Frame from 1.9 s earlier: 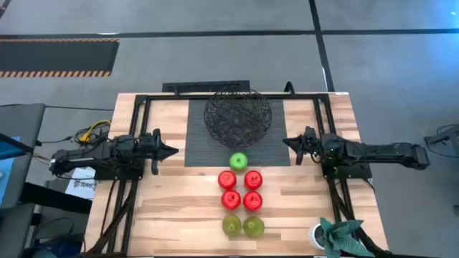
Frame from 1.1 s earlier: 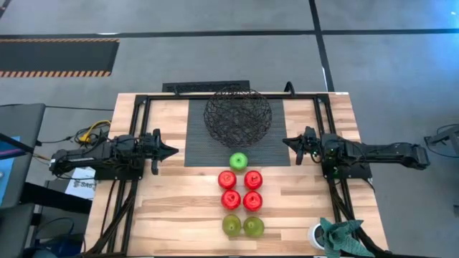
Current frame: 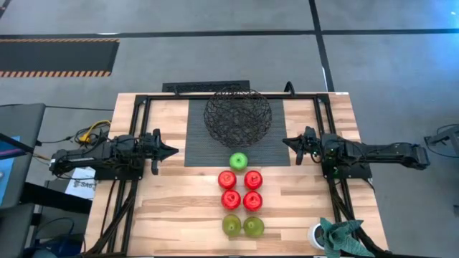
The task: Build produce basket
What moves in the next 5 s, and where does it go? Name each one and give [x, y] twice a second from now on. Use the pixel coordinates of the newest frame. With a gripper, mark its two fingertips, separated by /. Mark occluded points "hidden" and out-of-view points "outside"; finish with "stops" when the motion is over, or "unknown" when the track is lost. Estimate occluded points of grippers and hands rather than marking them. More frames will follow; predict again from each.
robot's left gripper: [179, 151]/[179, 151] [178, 145]/[178, 145] [178, 141]/[178, 141] [177, 140]/[177, 140] [177, 140]/[177, 140] [177, 140]/[177, 140] [178, 143]/[178, 143] stops
robot's right gripper: [283, 141]/[283, 140] [283, 141]/[283, 140] [284, 133]/[284, 133] [288, 125]/[288, 124] [283, 137]/[284, 136] [269, 165]/[273, 162] [255, 182]/[262, 178] [252, 180]/[259, 175] [255, 180]/[262, 175] [251, 182]/[258, 178] [250, 181]/[256, 177]

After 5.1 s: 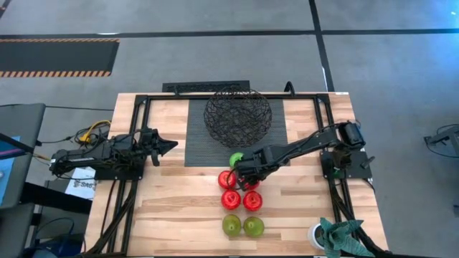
red apple: [250, 181] [246, 176] [245, 169] [243, 137] [245, 118] [250, 121] [252, 122] hidden hidden hidden hidden
robot's left gripper: [178, 144]/[178, 144] [178, 144]/[178, 144] [178, 144]/[178, 144] [178, 143]/[178, 143] [178, 143]/[178, 143] [178, 144]/[178, 144] [178, 144]/[178, 144] [178, 144]/[178, 144] [178, 144]/[178, 144] [178, 144]/[178, 145] [180, 155]/[179, 157]
robot's right gripper: [249, 181]/[256, 177] [252, 176]/[252, 175] [254, 177]/[254, 177] [253, 134]/[253, 134] [246, 118]/[246, 118] [255, 122]/[255, 122] [253, 122]/[253, 121] [254, 121]/[257, 117] [253, 137]/[257, 133] [255, 171]/[261, 167] [261, 186]/[269, 183]

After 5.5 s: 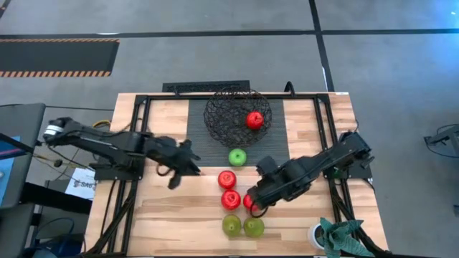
robot's left gripper: [201, 173]/[201, 175] [227, 186]/[224, 193] [229, 173]/[229, 180] [228, 173]/[228, 180] [230, 174]/[230, 180] [230, 173]/[230, 173] [229, 172]/[229, 172] [233, 156]/[233, 156] [233, 161]/[233, 161] [236, 162]/[236, 169] [238, 156]/[238, 163]
robot's right gripper: [263, 183]/[270, 179] [281, 160]/[287, 156] [293, 166]/[297, 160] [294, 168]/[298, 161] [294, 168]/[298, 161] [294, 168]/[296, 165] [290, 185]/[290, 185] [291, 186]/[291, 186] stops

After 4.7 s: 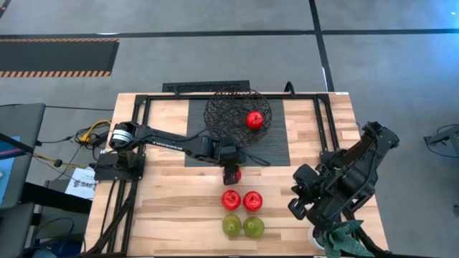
green apple: hidden hidden hidden hidden [237, 157] [238, 160] [244, 160] [243, 142] [224, 117] [220, 111] [225, 111]
robot's left gripper: [238, 160]/[238, 166] [239, 156]/[240, 162] [238, 153]/[239, 159] [239, 154]/[240, 160] [239, 154]/[240, 160] [240, 161]/[240, 162] [248, 158]/[248, 158] [242, 134]/[242, 134] [226, 109]/[226, 109] [224, 112]/[224, 112] [224, 105]/[224, 105]
robot's right gripper: [293, 189]/[293, 189] [293, 189]/[293, 189] [292, 189]/[293, 189] [292, 190]/[292, 189] [293, 189]/[293, 189] [293, 189]/[293, 189] [293, 190]/[294, 190] [295, 191]/[295, 191] [292, 187]/[292, 187] [286, 178]/[286, 178] [282, 170]/[282, 170]

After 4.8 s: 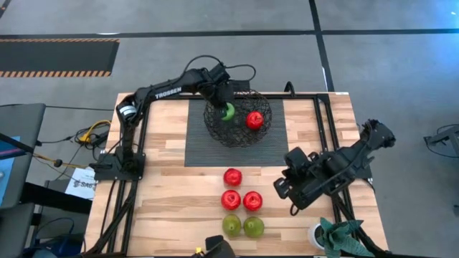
robot's left gripper: [227, 109]/[227, 109] [224, 106]/[224, 106] [224, 106]/[224, 106] [228, 108]/[228, 108] [227, 113]/[227, 113] [228, 112]/[228, 112] [225, 108]/[226, 111] [224, 107]/[225, 111] [199, 129]/[201, 135] [205, 178]/[206, 183] [213, 177]/[214, 180]
robot's right gripper: [283, 172]/[283, 172] [281, 168]/[281, 168] [281, 168]/[281, 168] [281, 168]/[281, 168] [279, 170]/[280, 169] [279, 170]/[280, 170] [280, 170]/[280, 170] [283, 170]/[283, 170] [294, 168]/[294, 168] [298, 167]/[298, 167] [289, 146]/[289, 146]

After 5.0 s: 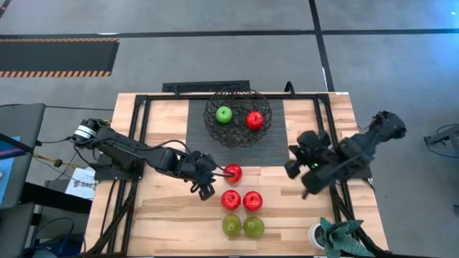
robot's right gripper: [289, 146]/[289, 146] [281, 159]/[281, 159] [264, 183]/[266, 181] [249, 202]/[253, 199] [247, 201]/[252, 198] [250, 201]/[255, 199] [251, 199]/[256, 197] [251, 199]/[256, 197] [249, 204]/[254, 203] [247, 203]/[252, 202] [252, 200]/[257, 199]

